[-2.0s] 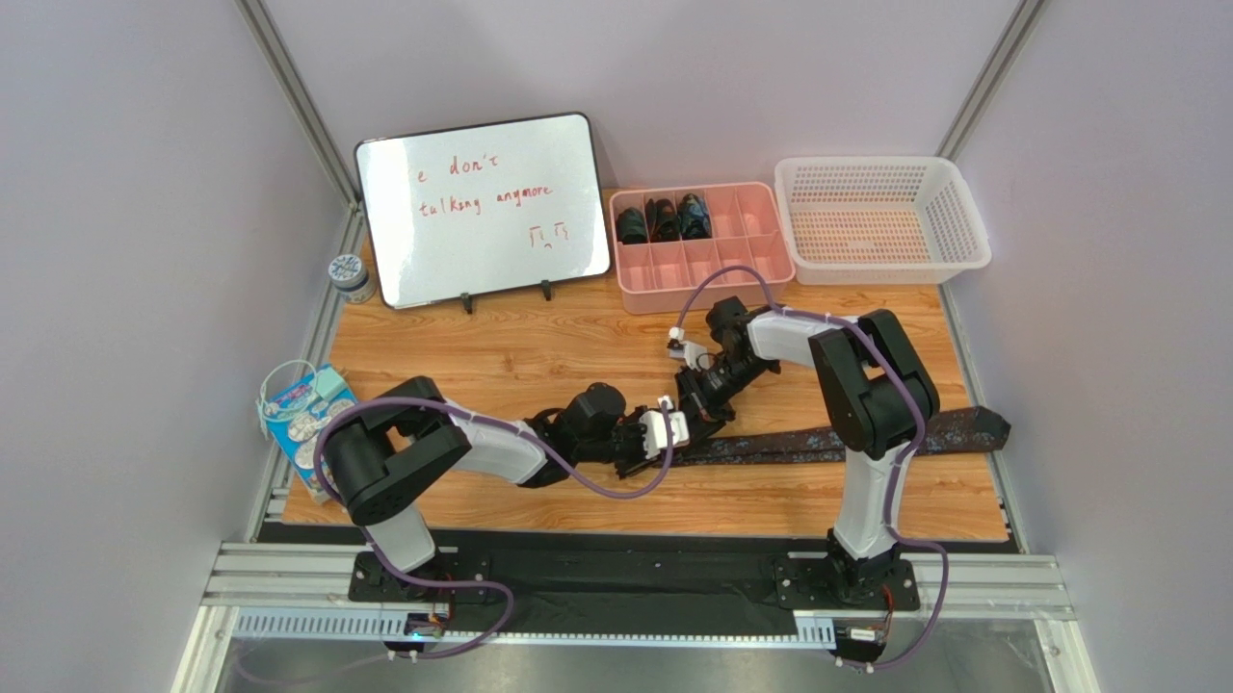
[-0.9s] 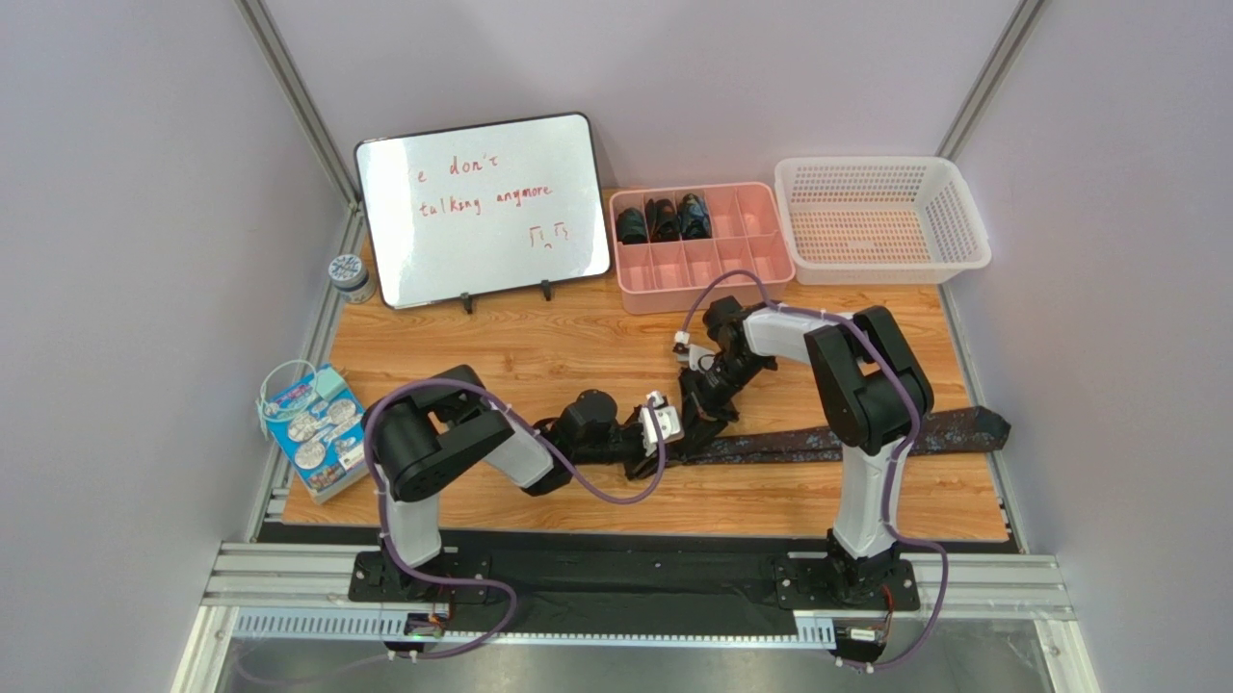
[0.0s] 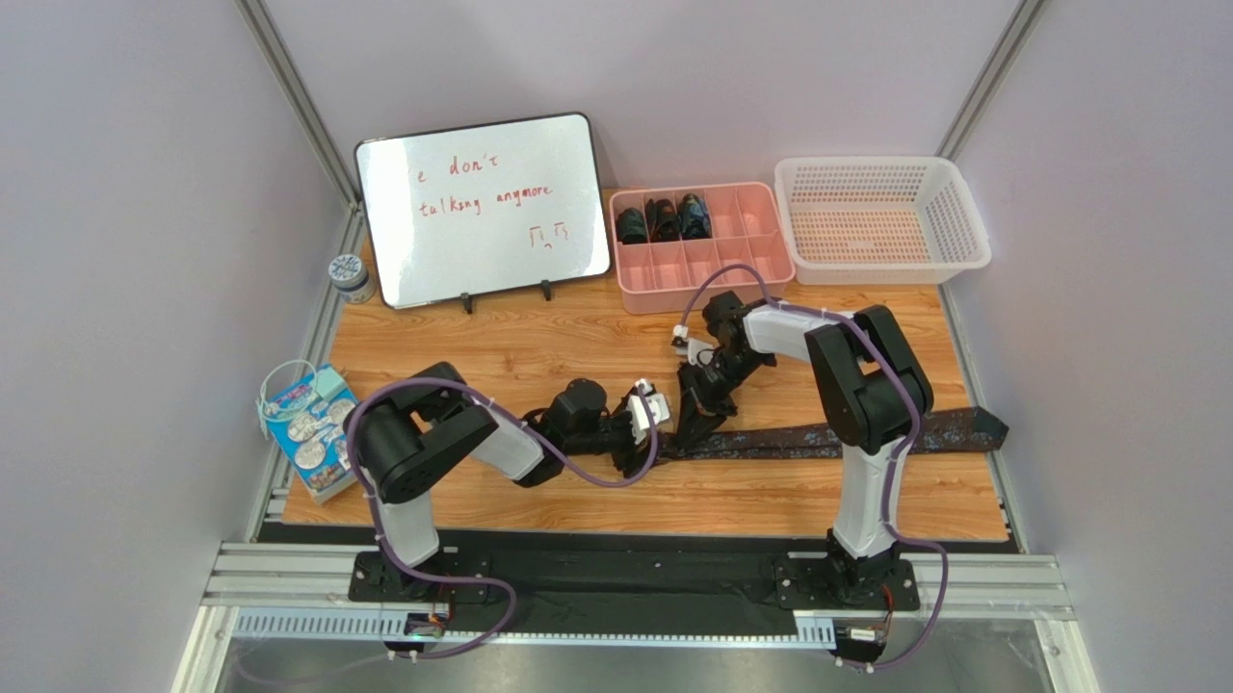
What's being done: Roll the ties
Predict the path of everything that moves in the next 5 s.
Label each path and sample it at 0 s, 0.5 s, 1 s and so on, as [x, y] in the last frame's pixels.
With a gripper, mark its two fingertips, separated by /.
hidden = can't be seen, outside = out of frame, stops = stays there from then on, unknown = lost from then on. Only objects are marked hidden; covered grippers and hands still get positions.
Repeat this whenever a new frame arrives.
robot's left gripper: [662, 427]/[671, 459] [669, 437]/[672, 450] [668, 435]/[671, 447] [667, 435]/[670, 447] [665, 430]/[670, 447] [652, 418]/[666, 453] [686, 433]/[693, 454] [688, 434]/[691, 445] [688, 434]/[690, 445] [652, 423]/[665, 461] [686, 425]/[693, 454]
robot's right gripper: [680, 446]/[680, 446] [680, 439]/[683, 439] [680, 417]/[692, 422] [666, 427]/[678, 431] [670, 431]/[670, 431] [682, 433]/[682, 433] [683, 435]/[683, 435] [688, 427]/[700, 435] [689, 435]/[694, 437] [697, 443]/[697, 443] [698, 444]/[698, 444]

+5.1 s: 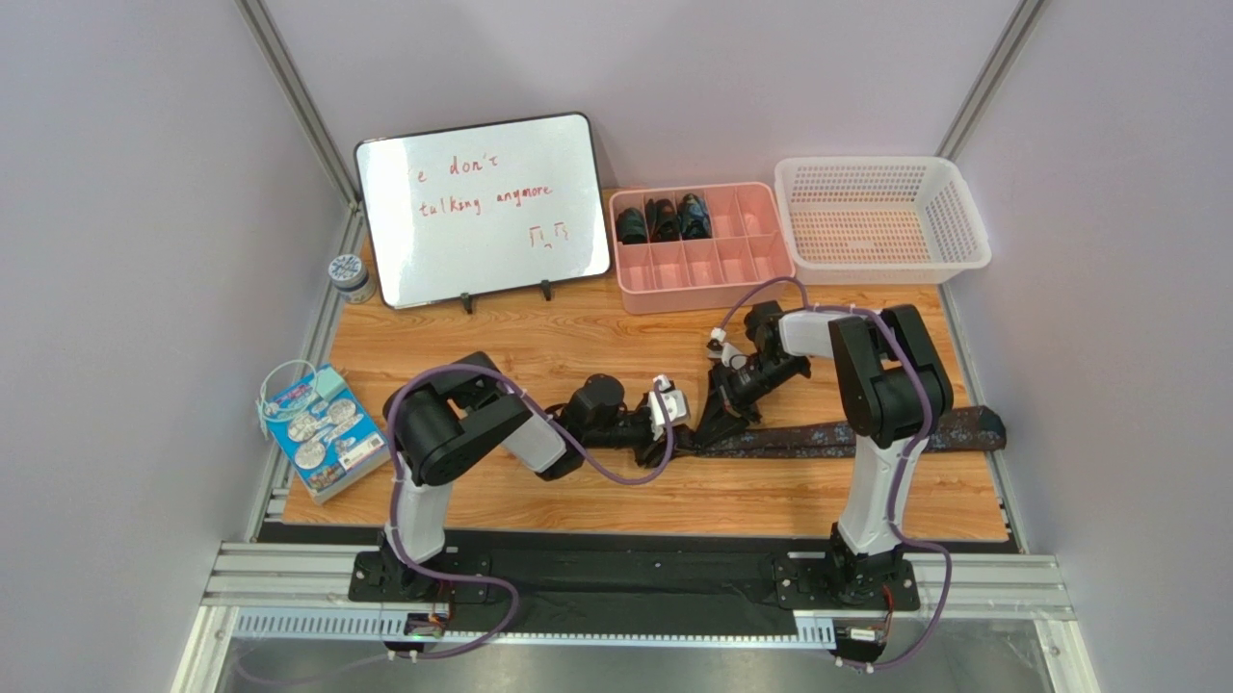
robot's left gripper: [689, 431]/[694, 451] [690, 434]/[692, 445] [683, 427]/[686, 437] [662, 416]/[672, 443] [685, 409]/[697, 449] [694, 425]/[697, 438] [692, 426]/[694, 439] [676, 414]/[682, 442] [683, 411]/[693, 451] [690, 426]/[692, 437] [685, 425]/[688, 436]
robot's right gripper: [698, 444]/[698, 444] [699, 411]/[718, 420] [686, 421]/[699, 426] [688, 426]/[688, 426] [699, 429]/[699, 429] [702, 418]/[712, 425] [697, 423]/[709, 429] [704, 429]/[704, 429] [705, 432]/[705, 432] [703, 420]/[716, 425] [696, 424]/[703, 427]

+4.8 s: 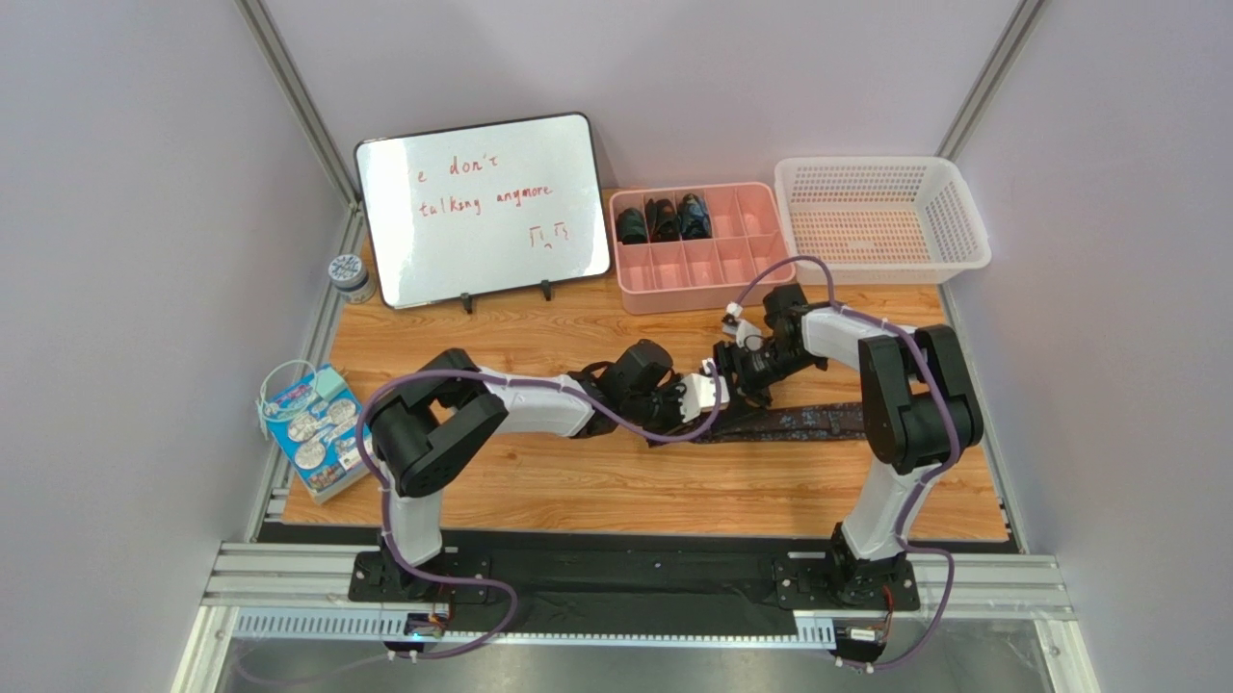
robot's right gripper: [697, 418]/[712, 425] [702, 428]/[702, 428] [705, 431]/[705, 431] [710, 418]/[721, 422] [702, 422]/[713, 427] [717, 431]/[717, 431] [716, 431]/[716, 431] [714, 432]/[714, 432] [712, 429]/[716, 430] [726, 399]/[739, 405] [723, 407]/[729, 410]

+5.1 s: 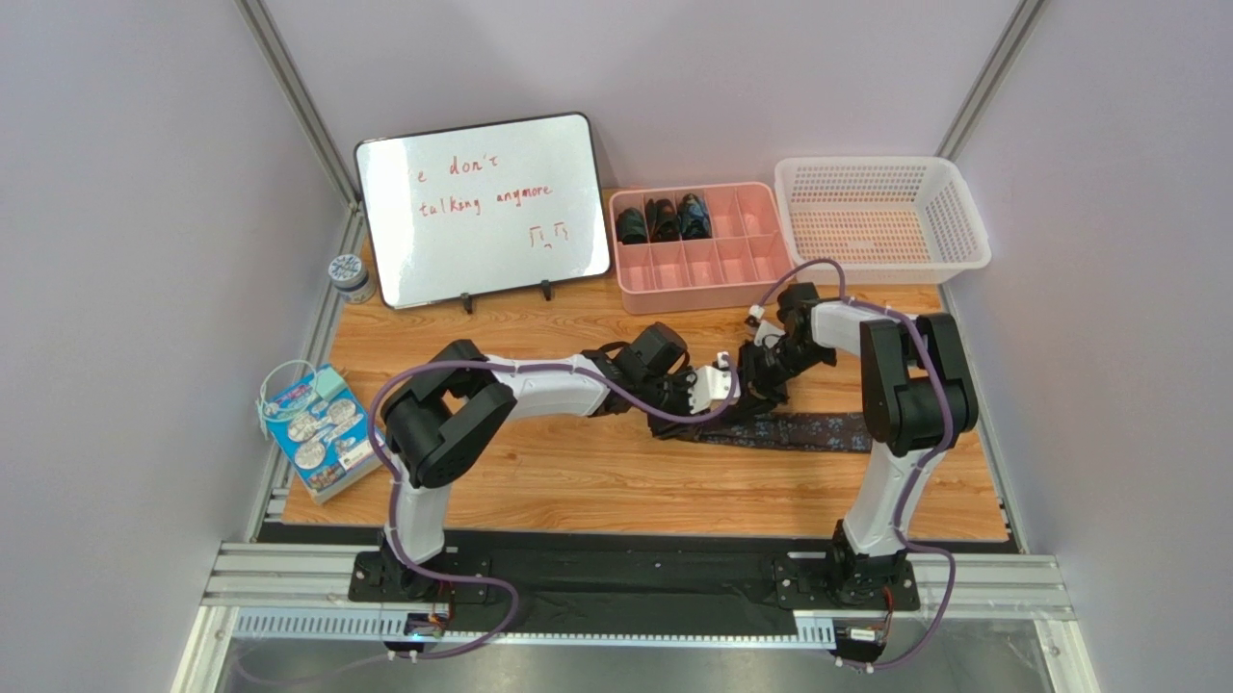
dark patterned tie: [817, 431] [805, 446] [805, 447] [805, 445] [805, 445] [805, 445] [802, 446] [795, 452] [792, 443] [784, 401] [782, 396]
robot's right gripper: [723, 417]/[727, 419] [720, 417]/[728, 421] [700, 407]/[719, 421] [680, 410]/[691, 418] [689, 416]/[689, 416] [699, 419]/[699, 419] [713, 428]/[713, 428] [710, 408]/[716, 410] [721, 444]/[724, 445] [729, 427]/[731, 427] [686, 395]/[704, 406]

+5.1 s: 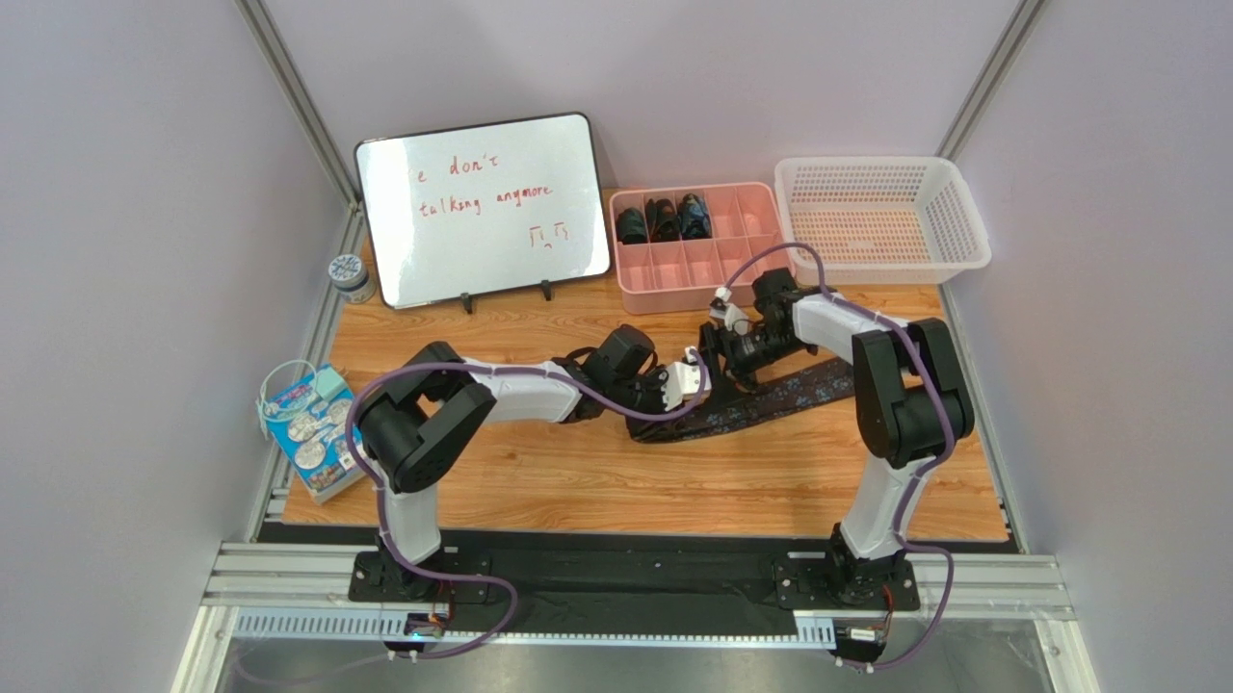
dark patterned tie: [782, 397] [788, 395] [786, 400] [789, 401] [792, 405] [790, 411] [784, 414] [788, 414] [803, 414] stops
robot's left gripper: [669, 418]/[672, 434] [674, 406]/[680, 431] [638, 404]/[650, 442] [670, 415]/[674, 432] [666, 417]/[667, 424] [667, 417]/[668, 424] [639, 404]/[647, 433] [655, 406]/[659, 425] [695, 408]/[696, 423] [694, 417]/[695, 427] [694, 420]/[694, 423]
robot's right gripper: [681, 399]/[699, 410] [678, 417]/[678, 417] [688, 424]/[688, 424] [688, 424]/[688, 424] [698, 408]/[708, 413] [695, 417]/[697, 418] [702, 423]/[702, 423] [701, 424]/[701, 424] [701, 426]/[701, 426] [701, 425]/[701, 425] [713, 408]/[721, 412]

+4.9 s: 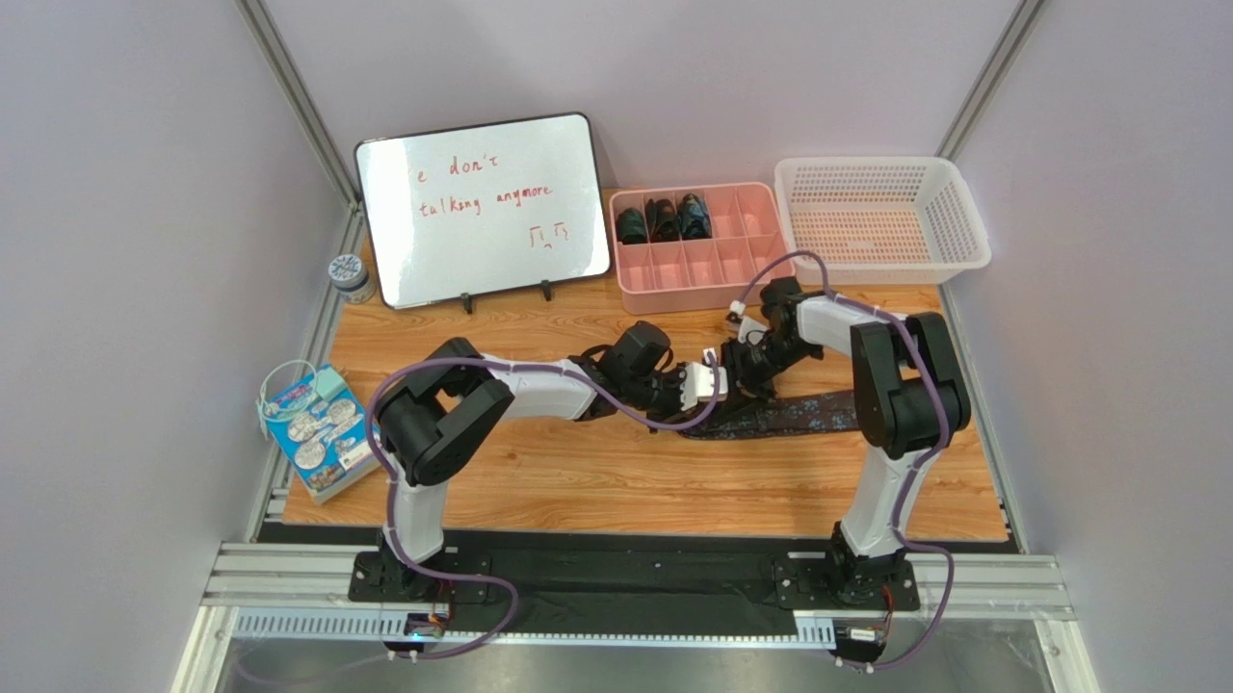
robot's left gripper: [694, 420]/[694, 423] [693, 416]/[693, 418] [692, 414]/[692, 422] [690, 413]/[691, 421] [690, 413]/[690, 421] [690, 413]/[690, 421] [677, 405]/[681, 433] [669, 398]/[679, 431] [690, 412]/[692, 420] [686, 413]/[687, 421] [666, 405]/[674, 433]

